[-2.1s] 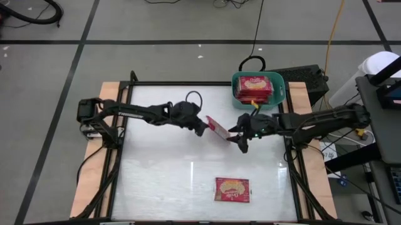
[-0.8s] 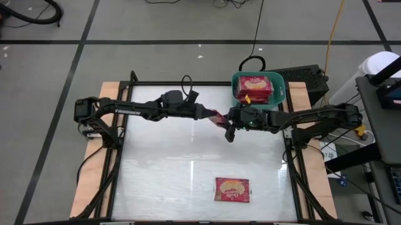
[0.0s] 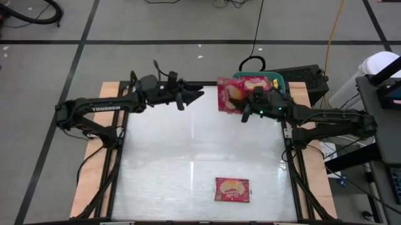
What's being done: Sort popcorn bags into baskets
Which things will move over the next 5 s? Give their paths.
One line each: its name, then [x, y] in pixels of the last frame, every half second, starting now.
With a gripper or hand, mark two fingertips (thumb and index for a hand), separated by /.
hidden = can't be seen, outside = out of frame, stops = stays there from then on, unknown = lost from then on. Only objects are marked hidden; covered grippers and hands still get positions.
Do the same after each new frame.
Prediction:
red popcorn bag: [231, 96] [230, 82] [225, 76] [223, 75] [214, 72] [202, 84] [197, 102] [202, 100] [207, 97] [229, 85] [243, 78]
robot's left gripper: [203, 87]/[204, 93] [202, 84]/[203, 91] [203, 82]/[205, 90] [207, 84]/[208, 87] [200, 79]/[200, 79] [180, 88]/[180, 89] [179, 102]/[179, 102] [180, 102]/[180, 103] [179, 91]/[182, 95] [178, 95]/[181, 99] [179, 95]/[181, 98]
robot's right gripper: [229, 100]/[229, 100] [231, 81]/[231, 81] [223, 80]/[223, 80] [220, 79]/[220, 79] [217, 83]/[217, 82] [227, 94]/[229, 92] [213, 100]/[216, 99] [208, 103]/[209, 103] [217, 94]/[217, 94] [234, 83]/[234, 83] [245, 75]/[245, 75]

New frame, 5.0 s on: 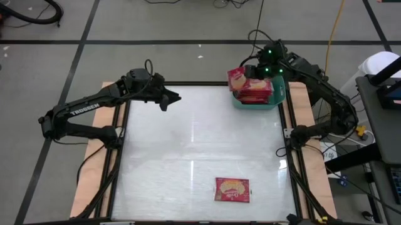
red popcorn bag: [243, 78] [244, 72] [248, 74] [253, 73] [253, 77] [254, 79] stops
robot's left gripper: [179, 95]/[181, 98] [179, 96]/[181, 98] [179, 96]/[181, 98] [179, 95]/[180, 97] [179, 95]/[180, 97] [179, 95]/[180, 97] [179, 95]/[181, 97] [189, 117]/[190, 121] [201, 161]/[201, 169] [207, 190]/[206, 200] [211, 192]/[214, 202]
robot's right gripper: [245, 75]/[245, 75] [251, 68]/[251, 68] [255, 69]/[255, 69] [260, 70]/[260, 70] [262, 71]/[262, 71] [268, 72]/[270, 72] [265, 68]/[270, 69] [252, 89]/[256, 87] [257, 106]/[259, 103] [258, 117]/[259, 112] [254, 126]/[255, 121]

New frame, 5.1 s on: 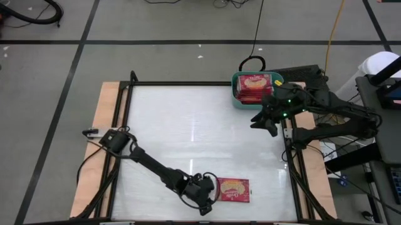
red popcorn bag: [232, 190] [232, 188] [230, 172] [222, 141] [215, 128] [217, 128] [216, 129] [215, 128] [217, 120] [223, 101] [235, 81]
robot's left gripper: [210, 192]/[214, 202] [219, 191]/[219, 193] [216, 170]/[216, 170] [212, 140]/[212, 140] [207, 128]/[207, 128] [207, 130]/[207, 130] [206, 127]/[206, 127] [207, 118]/[207, 119] [194, 97]/[198, 106] [190, 96]/[194, 102] [196, 101]/[199, 105]
robot's right gripper: [252, 126]/[252, 122] [246, 126]/[247, 121] [244, 129]/[244, 125] [231, 138]/[231, 134] [220, 117]/[220, 111] [215, 124]/[213, 115] [218, 128]/[215, 121] [216, 124]/[215, 124] [220, 118]/[220, 118] [228, 100]/[228, 100] [241, 80]/[241, 80]

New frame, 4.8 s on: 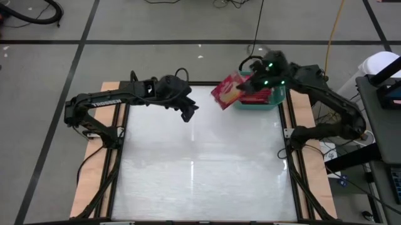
red popcorn bag: [229, 90] [244, 67] [249, 65] [252, 68] [253, 73] [254, 78] stops
robot's left gripper: [194, 103]/[197, 108] [196, 96]/[199, 100] [194, 90]/[198, 94] [194, 90]/[197, 93] [195, 92]/[198, 95] [195, 91]/[198, 95] [194, 90]/[197, 93] [194, 90]/[194, 91] [181, 98]/[181, 98] [180, 123]/[180, 124] [179, 132]/[179, 132]
robot's right gripper: [236, 88]/[236, 88] [251, 66]/[251, 66] [258, 62]/[258, 62] [259, 67]/[259, 67] [258, 72]/[259, 72] [265, 75]/[268, 75] [264, 74]/[268, 74] [258, 69]/[258, 69] [253, 83]/[253, 83] [249, 96]/[249, 96] [245, 111]/[245, 111]

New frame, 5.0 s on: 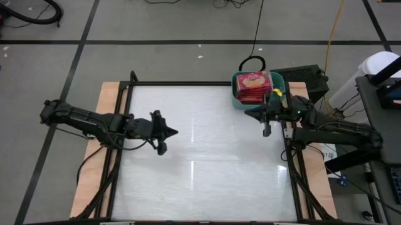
hand on the left: outside outside outside outside outside outside outside outside [127, 47]/[125, 51] [110, 76]/[104, 82] [107, 86]/[99, 93]
hand on the right: outside outside outside outside outside [247, 4]/[248, 8] [174, 10]/[177, 15] [186, 32]/[188, 37] [198, 54]/[199, 60] [203, 75]/[208, 78] [202, 79]/[209, 82]
robot's left gripper: [179, 132]/[179, 132] [168, 130]/[168, 130] [163, 130]/[163, 130] [159, 129]/[159, 129] [158, 127]/[158, 127] [157, 125]/[157, 125] [157, 122]/[157, 122] [157, 123]/[157, 123] [157, 123]/[157, 123] [158, 129]/[158, 129] [157, 129]/[157, 130]
robot's right gripper: [245, 111]/[245, 111] [243, 121]/[243, 121] [246, 120]/[246, 120] [249, 122]/[249, 122] [250, 125]/[250, 125] [252, 124]/[252, 124] [251, 126]/[251, 126] [251, 125]/[251, 125] [251, 127]/[251, 127] stops

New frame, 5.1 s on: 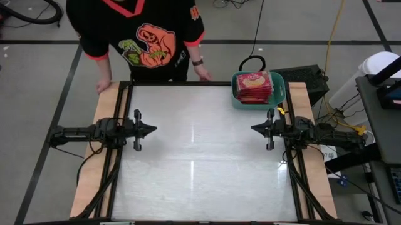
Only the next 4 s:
hand on the left: [107, 87]/[100, 94] [107, 86]/[99, 93] [102, 75]/[97, 81] [98, 64]/[96, 69] [91, 62]/[90, 66] outside outside outside outside
hand on the right: [202, 79]/[209, 82] [202, 79]/[209, 82] [182, 72]/[187, 75] [162, 65]/[166, 69] [144, 52]/[148, 57] [139, 25]/[143, 30] outside outside outside

